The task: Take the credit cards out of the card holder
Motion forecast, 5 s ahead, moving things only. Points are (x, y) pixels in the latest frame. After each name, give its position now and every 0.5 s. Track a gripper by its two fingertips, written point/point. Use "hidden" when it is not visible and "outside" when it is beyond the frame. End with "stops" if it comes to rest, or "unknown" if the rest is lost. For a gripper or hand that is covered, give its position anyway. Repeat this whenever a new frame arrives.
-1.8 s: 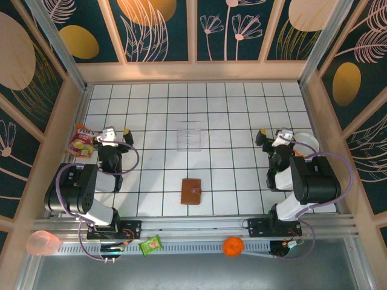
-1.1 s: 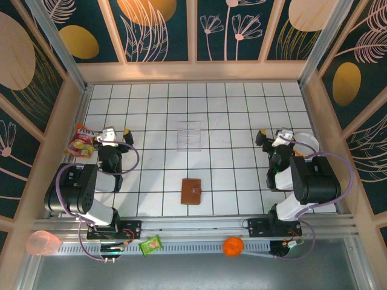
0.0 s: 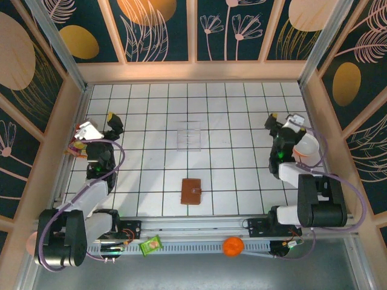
brown leather card holder: (191, 192) (191, 192) (191, 192) (191, 192) (189, 192) (192, 180) (193, 161) (190, 152) (188, 148) (187, 146) (184, 144)
robot's left gripper: (89, 123)/(108, 112) (101, 132)/(110, 118) (137, 137)/(145, 129) (148, 150)/(155, 145) (152, 154)/(159, 149) (159, 157)/(166, 153) (170, 152)/(173, 153) (181, 152)/(181, 155) (183, 152)/(183, 152) (184, 149)/(184, 149) (182, 148)/(182, 148)
robot's right gripper: (278, 113)/(300, 122) (264, 120)/(276, 129) (209, 157)/(219, 159) (194, 177)/(201, 177) (192, 180)/(193, 180) (193, 168)/(193, 168) (199, 148)/(199, 148) (197, 139)/(197, 139) (196, 133)/(197, 133) (190, 133)/(199, 132) (182, 141)/(192, 139)

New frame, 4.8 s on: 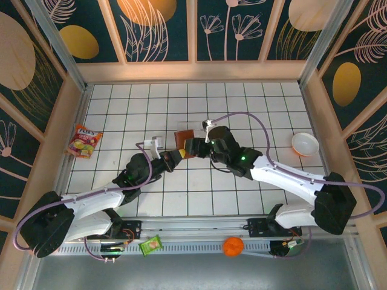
brown leather card holder: (186, 144) (184, 145) (184, 146) (184, 145) (183, 145) (183, 145) (186, 151) (195, 170) (196, 173) (190, 173) (183, 172)
robot's left gripper: (183, 149)/(183, 149) (182, 150)/(182, 150) (181, 150)/(181, 150) (180, 149)/(180, 149) (180, 150)/(180, 150) (180, 150)/(180, 150) (183, 155)/(183, 155) (189, 175)/(192, 174) (181, 177)/(190, 174) (166, 167)/(176, 163) (169, 167)/(180, 164)
robot's right gripper: (184, 140)/(194, 139) (184, 141)/(192, 140) (187, 140)/(188, 140) (207, 139)/(207, 139) (203, 145)/(211, 141) (195, 144)/(201, 142) (199, 147)/(199, 147) (207, 170)/(207, 170) (203, 168)/(203, 168) (191, 164)/(191, 164) (191, 165)/(191, 165)

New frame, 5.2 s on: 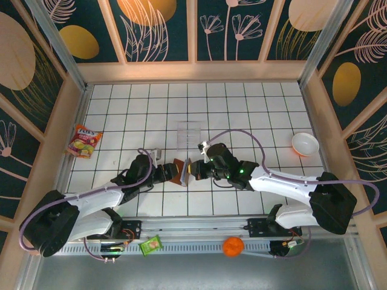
brown leather card holder: (181, 172) (183, 173) (190, 174) (187, 173) (185, 173) (187, 174) (185, 173) (184, 173) (186, 174) stops
robot's left gripper: (172, 168)/(179, 166) (172, 170)/(179, 167) (172, 169)/(179, 167) (178, 164)/(184, 163) (181, 166)/(186, 165) (201, 171)/(201, 171) (201, 173)/(203, 173) (178, 160)/(183, 159) (165, 165)/(175, 162) (166, 169)/(175, 166) (171, 166)/(177, 164)
robot's right gripper: (188, 165)/(188, 165) (191, 165)/(191, 165) (209, 174)/(214, 174) (211, 166)/(223, 166) (198, 154)/(202, 153) (200, 152)/(201, 152) (203, 155)/(204, 155) (193, 162)/(194, 162) (193, 168)/(195, 168) (196, 172)/(197, 172) (196, 172)/(197, 172)

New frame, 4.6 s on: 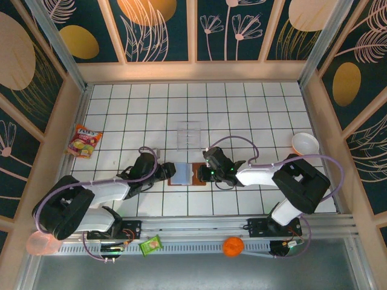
brown leather card holder: (187, 174) (187, 174) (188, 173) (189, 173) (188, 173) (188, 173) (196, 173) (198, 173) (197, 174) (194, 175) (192, 175)
robot's left gripper: (167, 168)/(176, 165) (171, 168)/(177, 166) (172, 167)/(176, 165) (175, 167)/(179, 165) (176, 170)/(179, 169) (176, 171)/(178, 170) (176, 170)/(177, 169) (172, 168)/(179, 166) (172, 165)/(179, 164) (169, 165)/(177, 164) (175, 169)/(180, 169)
robot's right gripper: (196, 172)/(197, 172) (196, 172)/(197, 172) (196, 172)/(197, 172) (195, 171)/(196, 171) (194, 171)/(195, 171) (193, 171)/(195, 171) (203, 167)/(213, 167) (204, 160)/(213, 160) (193, 171)/(200, 169) (185, 173)/(190, 172) (186, 168)/(192, 167)

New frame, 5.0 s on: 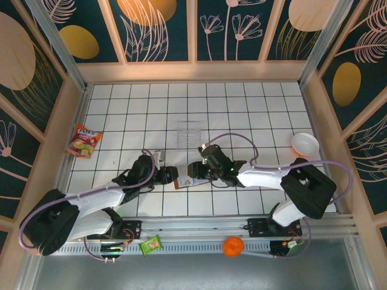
robot's left gripper: (175, 169)/(180, 169) (176, 170)/(182, 169) (177, 169)/(183, 168) (181, 171)/(186, 171) (184, 171)/(187, 171) (182, 172)/(185, 171) (182, 172)/(185, 171) (181, 171)/(185, 171) (176, 172)/(178, 172) stops
robot's right gripper: (186, 168)/(192, 168) (198, 165)/(203, 164) (198, 172)/(204, 171) (186, 169)/(193, 168) (186, 173)/(191, 173) (185, 172)/(190, 172) (185, 172)/(189, 172) (188, 171)/(193, 171) (183, 171)/(187, 171) (184, 173)/(188, 173) (189, 172)/(194, 172)

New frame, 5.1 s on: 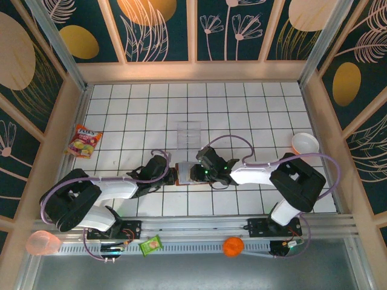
robot's left gripper: (177, 171)/(177, 171) (175, 170)/(176, 170) (176, 172)/(180, 172) (176, 172)/(177, 172) (176, 172)/(176, 172) (176, 172)/(176, 172) (176, 172)/(176, 172) (176, 172)/(176, 172) (182, 168)/(185, 168) stops

